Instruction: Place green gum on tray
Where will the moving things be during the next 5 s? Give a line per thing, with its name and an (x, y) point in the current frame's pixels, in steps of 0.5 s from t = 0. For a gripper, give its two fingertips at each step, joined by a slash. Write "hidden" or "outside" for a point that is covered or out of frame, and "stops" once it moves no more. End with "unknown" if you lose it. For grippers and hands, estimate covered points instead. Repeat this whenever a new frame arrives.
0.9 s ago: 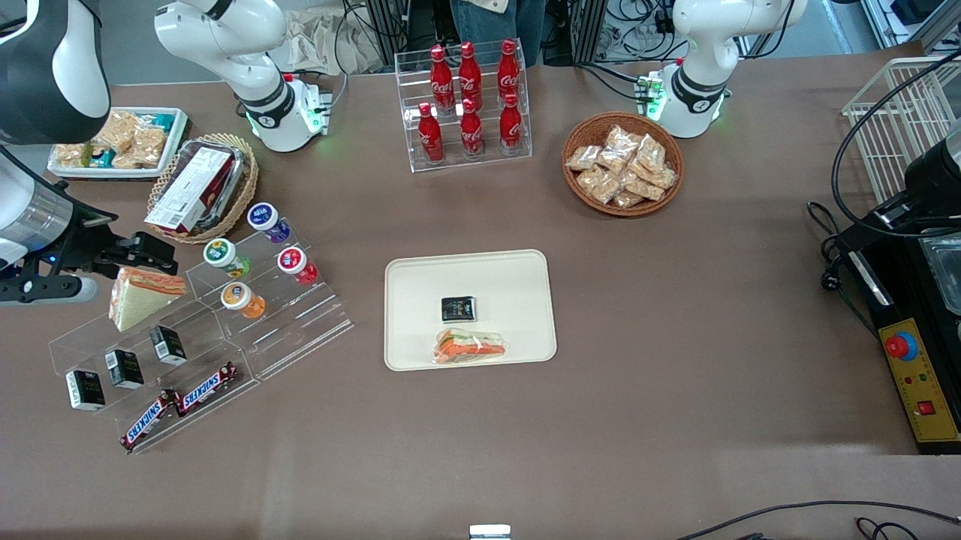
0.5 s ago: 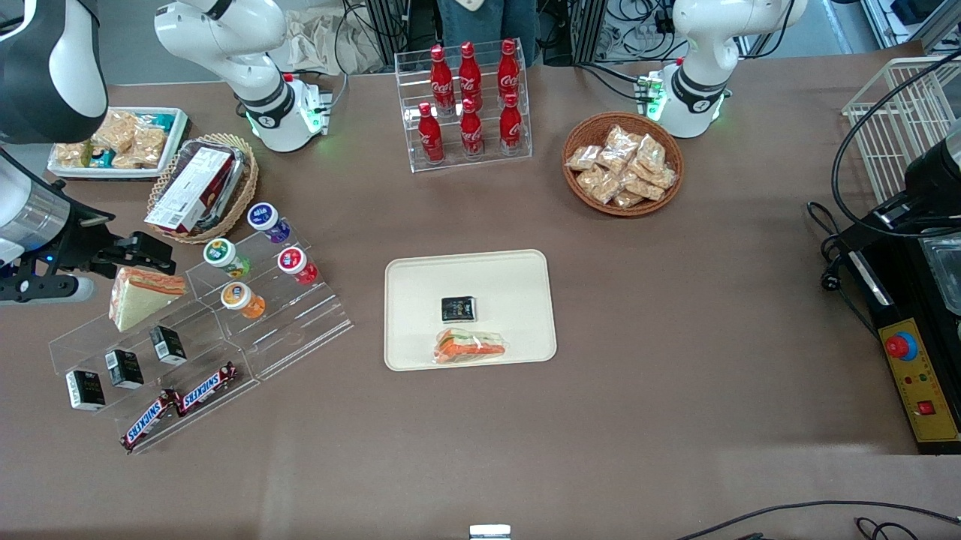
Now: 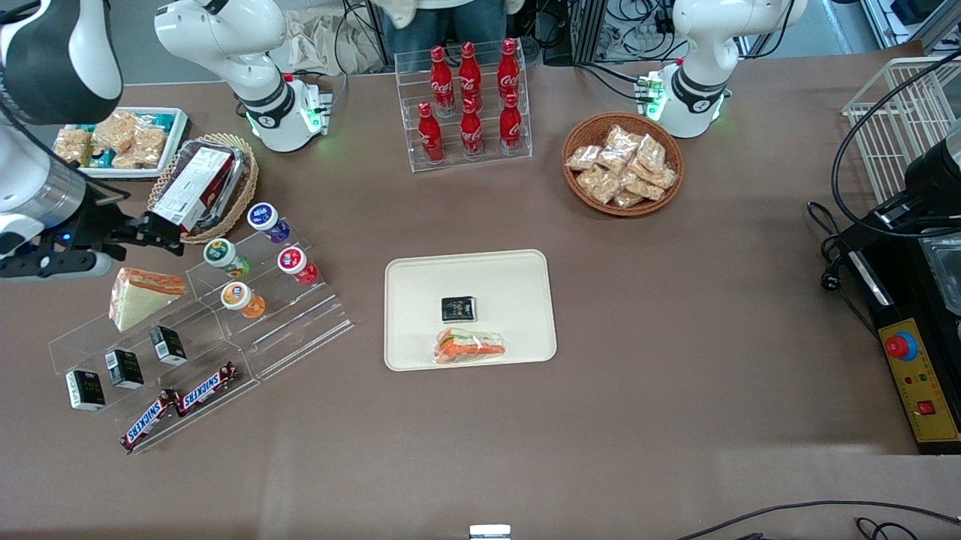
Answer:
green gum bottle: (227, 258) (227, 258) (227, 258) (227, 258) (228, 259) (228, 260) (215, 260) (243, 254) (303, 261) (365, 274) (404, 288)
gripper: (129, 255)/(181, 250) (164, 245)/(211, 237) (193, 248)/(236, 241) (201, 253)/(243, 246) (205, 253)/(241, 247) (211, 254)/(238, 249) (200, 255)/(228, 249) (221, 248)/(249, 242) (293, 242)/(322, 240) (363, 264)/(389, 262) (387, 283)/(411, 282)

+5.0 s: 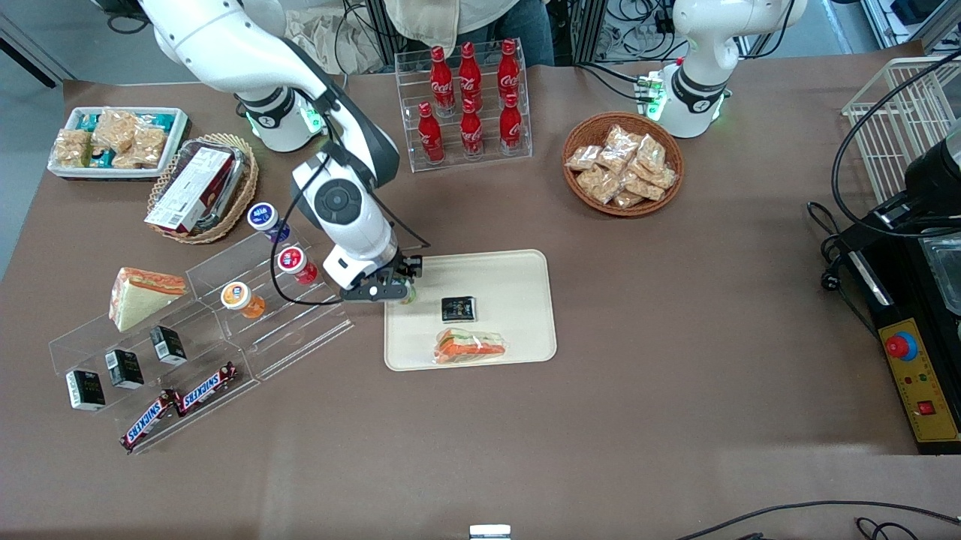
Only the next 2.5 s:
gripper: (388, 281)/(412, 280) (389, 289)/(413, 288) (391, 286)/(419, 285) (380, 294)/(420, 292) (298, 275)/(346, 267) (173, 266)/(226, 256)

